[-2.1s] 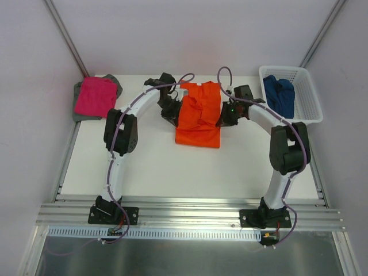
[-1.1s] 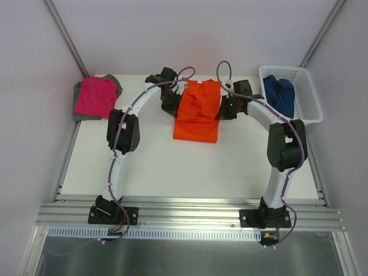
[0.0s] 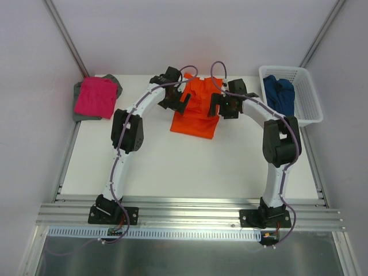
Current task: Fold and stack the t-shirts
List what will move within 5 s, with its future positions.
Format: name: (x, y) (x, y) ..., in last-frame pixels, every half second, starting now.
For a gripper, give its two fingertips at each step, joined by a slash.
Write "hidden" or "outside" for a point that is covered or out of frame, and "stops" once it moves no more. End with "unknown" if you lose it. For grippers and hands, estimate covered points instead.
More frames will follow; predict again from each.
orange t-shirt: (197, 107) (197, 107) (197, 107) (197, 107) (197, 107) (197, 107) (199, 114) (201, 124) (203, 133) stops
robot's left gripper: (167, 108)/(183, 115) (163, 110)/(178, 117) (154, 114)/(170, 120) (149, 121)/(165, 126) (146, 122)/(163, 128) (144, 119)/(161, 124) (136, 104)/(154, 108) (132, 98)/(151, 101) (133, 100)/(153, 104) (147, 132)/(163, 135) (164, 149)/(177, 152)
robot's right gripper: (208, 116)/(223, 118) (196, 117)/(211, 118) (191, 121)/(205, 123) (189, 112)/(203, 114) (195, 98)/(210, 100) (180, 115)/(194, 116) (179, 124)/(192, 127) (188, 146)/(202, 150) (187, 141)/(201, 144) (203, 151)/(220, 153) (215, 159)/(232, 162)

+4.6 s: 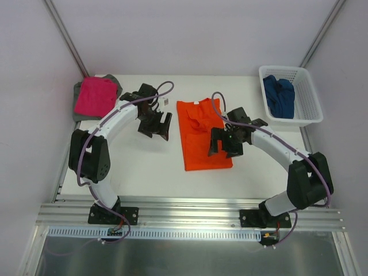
orange t-shirt: (204, 136) (204, 136) (204, 136) (204, 136) (204, 136) (204, 136) (204, 136) (203, 135) (203, 134) (202, 130) (202, 124)
robot's left gripper: (153, 137)/(168, 139) (167, 151)/(179, 154) (177, 155)/(188, 157) (181, 164)/(191, 167) (182, 165)/(190, 167) (185, 168)/(192, 169) (186, 170)/(191, 170) (189, 169)/(190, 169) (187, 167)/(188, 167) (186, 163)/(187, 163) (187, 144)/(187, 144)
robot's right gripper: (209, 155)/(225, 157) (217, 160)/(234, 163) (220, 164)/(237, 168) (218, 162)/(234, 166) (218, 162)/(231, 166) (217, 161)/(230, 165) (218, 161)/(229, 165) (219, 162)/(224, 164) (221, 160)/(221, 160) (222, 154)/(222, 154) (220, 139)/(220, 139)

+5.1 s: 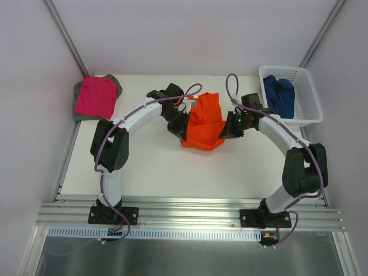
orange t-shirt: (201, 122) (201, 115) (202, 113) (202, 108) (198, 107) (194, 119) (192, 137) (193, 143) stops
robot's left gripper: (186, 140)/(186, 140) (181, 120)/(182, 120) (182, 107)/(183, 107) (179, 97)/(180, 97) (176, 106)/(176, 106) (176, 139)/(176, 139) (170, 165)/(171, 165) (162, 163)/(178, 168) (166, 137)/(182, 140) (168, 135)/(183, 137) (165, 140)/(181, 142)
robot's right gripper: (220, 137)/(220, 137) (220, 114)/(220, 114) (220, 105)/(220, 105) (218, 95)/(218, 95) (215, 107)/(215, 107) (217, 131)/(217, 131) (214, 165)/(214, 165) (206, 159)/(221, 163) (205, 150)/(220, 154) (210, 148)/(226, 152) (213, 151)/(215, 151)

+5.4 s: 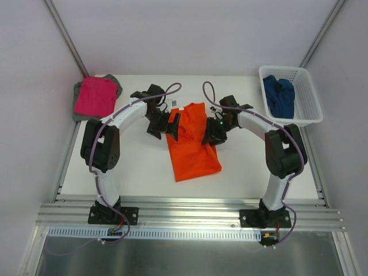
robot's left gripper: (162, 138)/(178, 140) (160, 137)/(177, 139) (159, 137)/(176, 139) (166, 143)/(178, 144) (170, 146)/(181, 145) (172, 146)/(182, 145) (170, 148)/(181, 147) (171, 147)/(181, 146) (173, 147)/(181, 146) (176, 149)/(176, 148) (171, 146)/(172, 146)
robot's right gripper: (202, 144)/(207, 146) (202, 144)/(208, 146) (208, 147)/(208, 147) (206, 147)/(206, 147) (208, 146)/(208, 146) (209, 145)/(209, 145) (208, 144)/(208, 144) (209, 144)/(209, 144) (210, 143)/(210, 143) (209, 143)/(209, 143) (200, 140)/(200, 140)

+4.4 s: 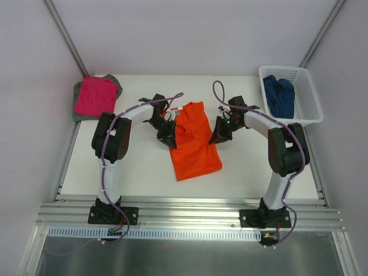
robot's left gripper: (176, 148)/(177, 148) (171, 146)/(172, 146) (169, 147)/(170, 147) (162, 146)/(178, 147) (162, 143)/(178, 144) (162, 169)/(178, 170) (170, 174)/(182, 173) (174, 177)/(182, 176) (177, 179)/(180, 178) (177, 180)/(177, 180) (175, 160)/(175, 160)
robot's right gripper: (209, 143)/(209, 143) (201, 140)/(201, 140) (203, 143)/(203, 143) (205, 140)/(218, 147) (207, 139)/(222, 144) (214, 162)/(229, 168) (209, 166)/(219, 169) (209, 166)/(216, 168) (212, 176)/(214, 177) (213, 176)/(213, 176) (209, 157)/(209, 157)

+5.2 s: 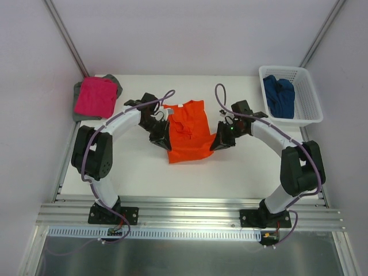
orange t-shirt: (189, 132) (190, 129) (186, 128) (183, 133) (183, 137) (183, 137) (183, 137) (183, 138) (183, 139) (188, 139) (193, 139)
robot's left gripper: (171, 150)/(171, 150) (170, 140)/(171, 140) (168, 150)/(168, 150) (167, 152)/(168, 152) (157, 153)/(172, 153) (161, 139)/(177, 140) (161, 140)/(177, 140) (160, 140)/(176, 141) (159, 141)/(175, 142) (157, 143)/(173, 144) (174, 145)/(186, 146)
robot's right gripper: (211, 149)/(211, 149) (211, 134)/(211, 134) (193, 131)/(193, 131) (194, 155)/(196, 157) (202, 153)/(216, 158) (198, 146)/(212, 150) (199, 148)/(201, 149) (187, 145)/(188, 146) (197, 154)/(198, 155) (200, 146)/(214, 150) (205, 150)/(220, 153)

